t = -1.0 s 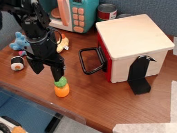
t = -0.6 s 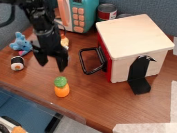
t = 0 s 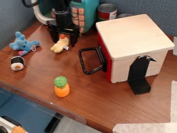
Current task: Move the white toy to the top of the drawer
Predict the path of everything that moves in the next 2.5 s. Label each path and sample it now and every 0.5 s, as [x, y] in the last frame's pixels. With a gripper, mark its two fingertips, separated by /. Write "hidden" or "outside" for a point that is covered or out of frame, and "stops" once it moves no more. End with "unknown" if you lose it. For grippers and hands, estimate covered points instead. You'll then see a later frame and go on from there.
pale yellow plush duck: [61, 44] [59, 45] [57, 46] [77, 41] [97, 37] [117, 32]
black robot gripper: [55, 43]/[73, 47] [54, 47]/[71, 51] [53, 49]/[65, 53] [74, 44]/[84, 48] [95, 39]/[102, 43] [116, 35]/[121, 37]

